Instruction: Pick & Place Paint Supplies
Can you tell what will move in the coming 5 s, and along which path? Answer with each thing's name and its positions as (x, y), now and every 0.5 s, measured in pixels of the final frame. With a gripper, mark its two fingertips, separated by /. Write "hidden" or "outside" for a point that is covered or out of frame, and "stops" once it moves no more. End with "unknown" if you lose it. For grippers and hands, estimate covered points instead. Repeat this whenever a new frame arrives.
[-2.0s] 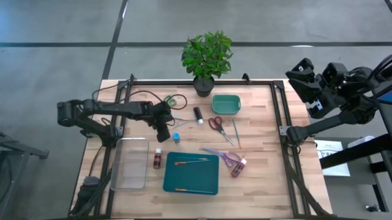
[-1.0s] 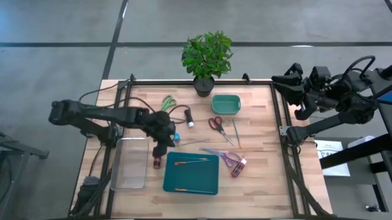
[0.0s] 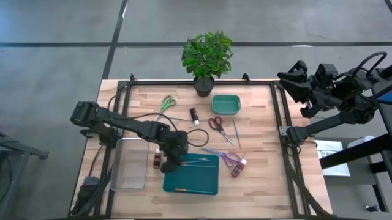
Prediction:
robot's left gripper: (180, 165)/(180, 165) (177, 166)/(177, 166) (178, 164)/(177, 167) (176, 163)/(174, 166) (177, 137)/(176, 141) (176, 129)/(176, 133) stops
robot's right gripper: (278, 81)/(277, 76) (279, 81)/(277, 75) (278, 81)/(277, 76) (251, 119)/(252, 115) (250, 137)/(254, 136) (242, 142)/(246, 141) (241, 148)/(245, 146) (239, 148)/(244, 147) (239, 150)/(243, 149) (241, 148)/(241, 148) (239, 146)/(239, 146)

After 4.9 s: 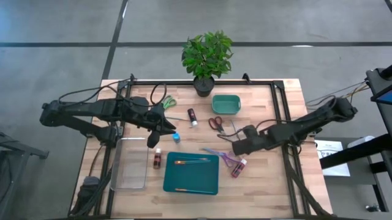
blue paintbrush with orange tip: (236, 134) (225, 131) (215, 124) (208, 125) (209, 123) (210, 123) (210, 124) (210, 124) (209, 124) (209, 125) (209, 128)
robot's left gripper: (176, 129)/(176, 132) (179, 127)/(179, 131) (191, 127)/(191, 131) (208, 130)/(208, 132) (208, 129)/(208, 131) (209, 124)/(209, 126) (209, 122)/(209, 124) (209, 118)/(209, 121) (210, 117)/(210, 119) (210, 118)/(210, 119) (209, 121)/(209, 122)
robot's right gripper: (239, 147)/(239, 147) (230, 141)/(230, 141) (220, 138)/(220, 138) (216, 141)/(216, 141) stops

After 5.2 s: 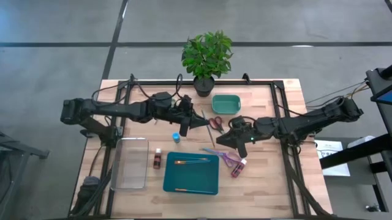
blue paintbrush with orange tip: (208, 129) (203, 142) hidden hidden hidden (190, 165) (189, 166) (189, 163) stops
robot's left gripper: (209, 123)/(209, 124) (205, 137)/(205, 137) (194, 157)/(194, 157) (194, 168)/(194, 168) (190, 169)/(190, 170) (195, 167)/(195, 168) (195, 161)/(194, 167) (203, 154)/(202, 161) (177, 119)/(179, 125) (178, 112)/(177, 118) (180, 116)/(179, 121)
robot's right gripper: (216, 141)/(216, 139) (216, 139)/(216, 133) (216, 139)/(217, 134) (224, 150)/(224, 144) (237, 148)/(237, 142) (238, 149)/(238, 142) (240, 148)/(240, 142) (240, 146)/(240, 139) (238, 140)/(238, 133) (237, 129)/(237, 124) (237, 123)/(237, 119)

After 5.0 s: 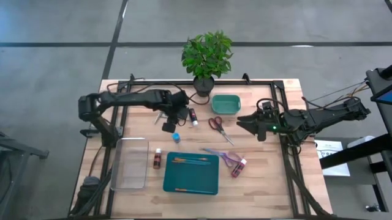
blue paint bottle: (176, 138) (180, 141) (184, 144) stops
robot's left gripper: (180, 116)/(179, 121) (186, 118)/(184, 123) (188, 117)/(187, 122) (186, 117)/(185, 122) (187, 119)/(186, 123) (188, 119)/(188, 122) (188, 119)/(187, 122) (187, 122)/(187, 123) (188, 121)/(188, 121) (196, 118)/(196, 118) (204, 138)/(204, 138)

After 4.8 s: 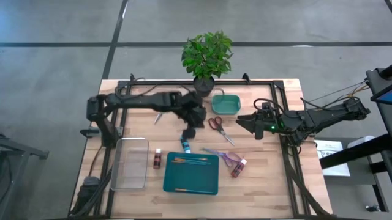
small blue paintbrush: hidden (194, 157) (194, 166) (194, 171) (195, 173) (194, 173) (194, 169) (194, 164) stops
robot's left gripper: (203, 127)/(203, 127) (203, 153)/(203, 153) (203, 163)/(203, 163) (202, 162)/(202, 163) (202, 160)/(203, 164) (204, 159)/(204, 163) (202, 148)/(202, 151) (201, 140)/(202, 143) (199, 140)/(199, 144) stops
robot's right gripper: (236, 121)/(237, 117) (236, 125)/(237, 121) (236, 130)/(237, 125) (236, 134)/(236, 129) (236, 134)/(237, 129) (237, 137)/(237, 131) (245, 140)/(249, 136) (233, 139)/(239, 135) (227, 142)/(233, 137) stops

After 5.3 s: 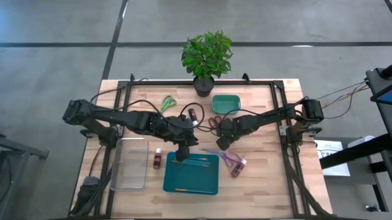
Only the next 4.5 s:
robot's left gripper: (198, 140)/(198, 144) (198, 140)/(198, 144) (198, 140)/(198, 144) (190, 139)/(190, 142) (195, 126)/(196, 132) (195, 115)/(195, 122) (205, 116)/(205, 123) (211, 115)/(210, 122) (210, 117)/(209, 123) (210, 119)/(208, 125)

